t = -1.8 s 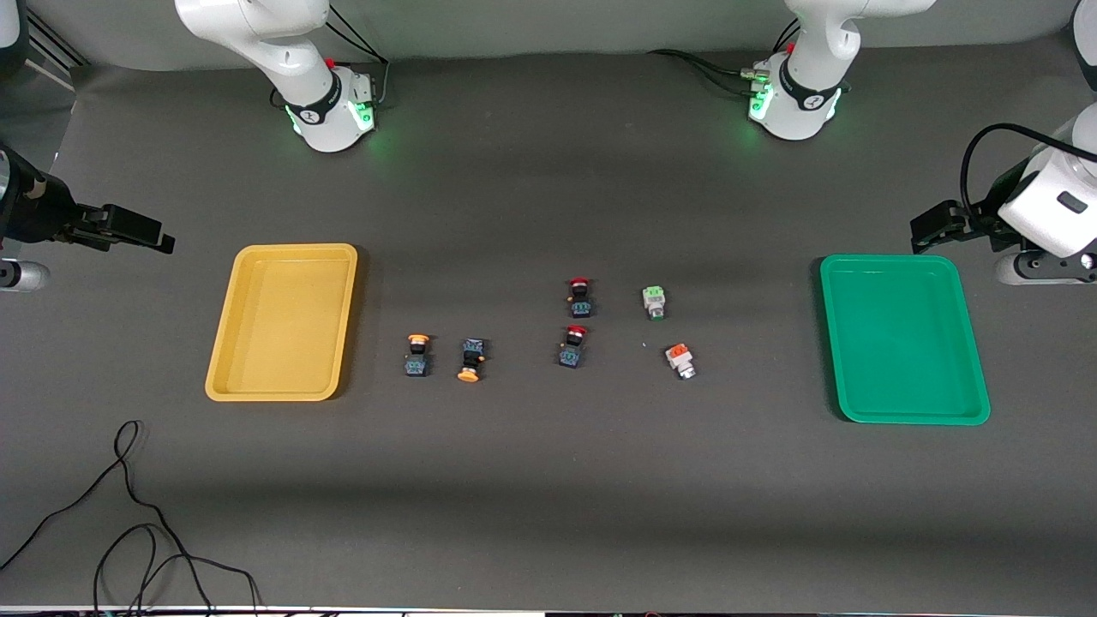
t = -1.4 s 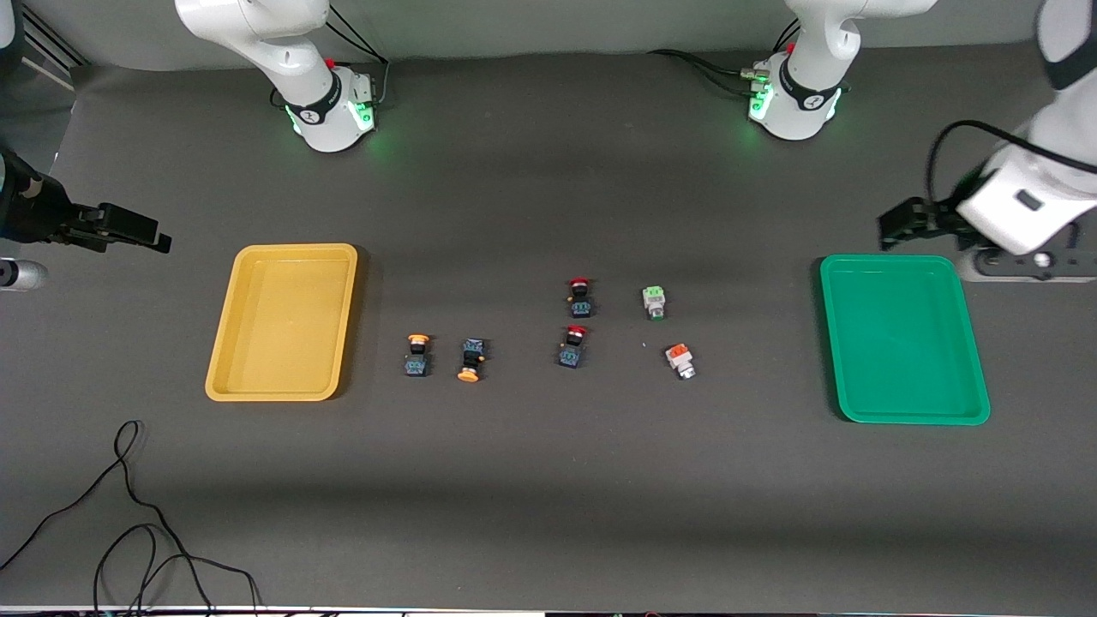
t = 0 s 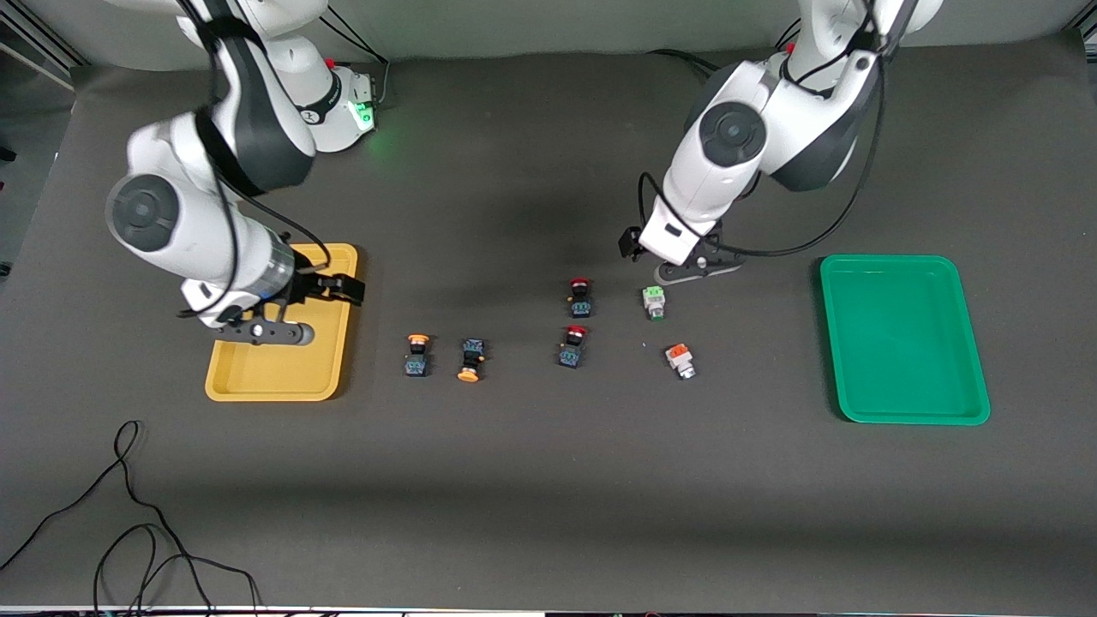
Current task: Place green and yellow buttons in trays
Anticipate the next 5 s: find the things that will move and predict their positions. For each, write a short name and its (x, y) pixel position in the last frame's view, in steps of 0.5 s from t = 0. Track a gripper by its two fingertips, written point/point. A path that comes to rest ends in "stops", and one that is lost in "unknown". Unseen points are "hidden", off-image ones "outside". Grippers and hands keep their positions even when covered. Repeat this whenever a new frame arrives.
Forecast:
yellow-capped black button: (417, 355) (416, 355) (415, 356) (414, 357) (413, 359) (406, 360) (380, 351) (329, 337) (297, 328) stops
white button with green block: (653, 302) hidden hidden hidden hidden hidden (828, 278) (869, 312) (894, 342) (880, 345) (883, 343)
robot's left gripper: (635, 256)/(685, 245) (632, 280)/(678, 272) (629, 291)/(672, 283) (629, 296)/(670, 289) (639, 297)/(657, 294) (649, 278)/(670, 274) (781, 260)/(806, 258) (914, 293)/(938, 294) (874, 328)/(894, 329) (875, 338)/(918, 338) (906, 326)/(966, 324)
robot's right gripper: (305, 299)/(357, 301) (348, 325)/(393, 327) (377, 349)/(419, 349) (382, 356)/(422, 356) (381, 357)/(423, 357) (395, 358)/(414, 358) (378, 348)/(394, 349) (277, 328)/(293, 327) (294, 324)/(309, 323) (291, 325)/(320, 322) (303, 324)/(344, 324)

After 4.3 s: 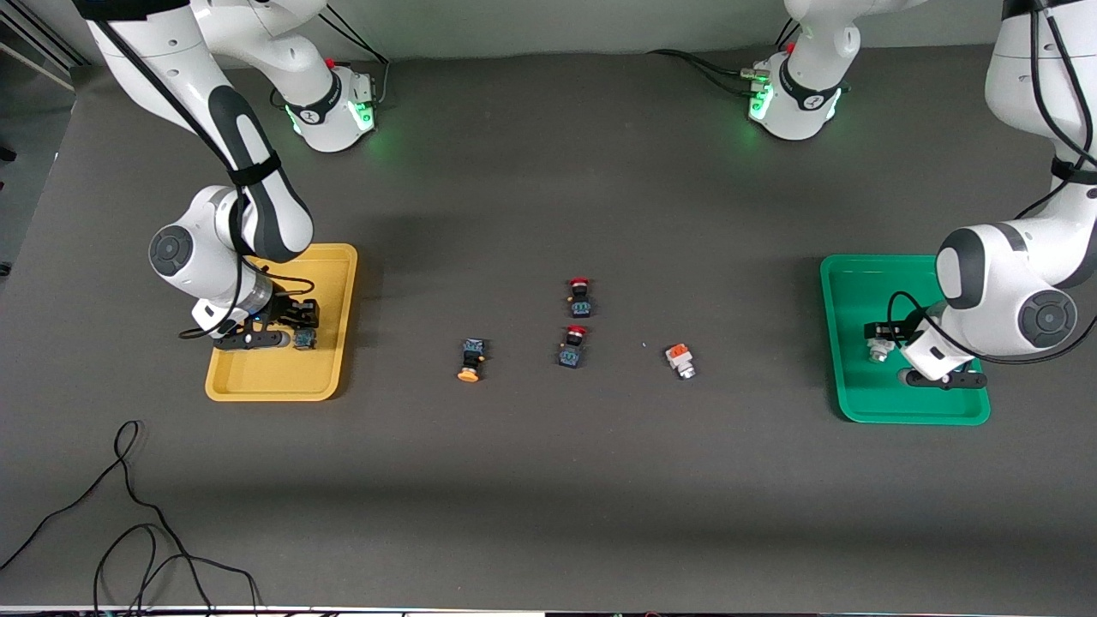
yellow-capped black button: (471, 360) (471, 360) (471, 360) (471, 360) (471, 360) (458, 357) (372, 345) (295, 331) (257, 323) stops
white button with orange block: (680, 360) (680, 360) (680, 360) (680, 360) (680, 360) hidden (667, 360) hidden hidden (961, 336) (938, 343)
robot's left gripper: (870, 333)/(899, 334) (918, 324)/(974, 324) (794, 336)/(848, 324) (668, 339)/(715, 317) (669, 361)/(708, 340) (656, 361)/(693, 342) (665, 359)/(682, 350) (683, 318)/(704, 310) (880, 317)/(905, 317) (948, 322)/(970, 324) (927, 333)/(947, 335)
robot's right gripper: (295, 325)/(314, 324) (284, 321)/(324, 319) (369, 332)/(413, 337) (434, 351)/(477, 358) (441, 359)/(482, 365) (450, 361)/(469, 365) (367, 345)/(388, 348) (283, 328)/(302, 327) (250, 329)/(269, 326) (252, 332)/(270, 328) (259, 336)/(277, 332)

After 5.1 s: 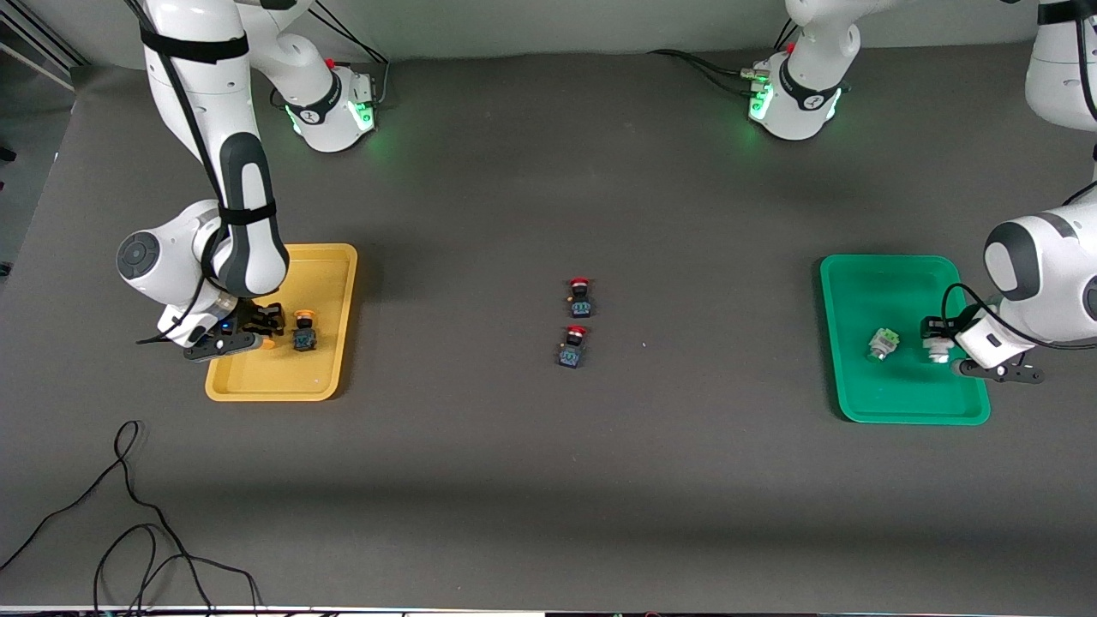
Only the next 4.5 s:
robot's left gripper: (926, 333)/(948, 336) (935, 342)/(986, 347) (1003, 288)/(1070, 294) (974, 228)/(1050, 226) (899, 232)/(972, 226) (915, 247)/(987, 241) (921, 249)/(995, 249) (923, 249)/(997, 248) (928, 250)/(1003, 248) (935, 252)/(1010, 248)
robot's right gripper: (259, 336)/(278, 331) (240, 342)/(282, 331) (167, 332)/(211, 319) (65, 281)/(126, 271) (31, 258)/(99, 251) (47, 253)/(114, 246) (37, 259)/(106, 249) (46, 240)/(117, 232) (50, 230)/(119, 223) (53, 222)/(123, 219)

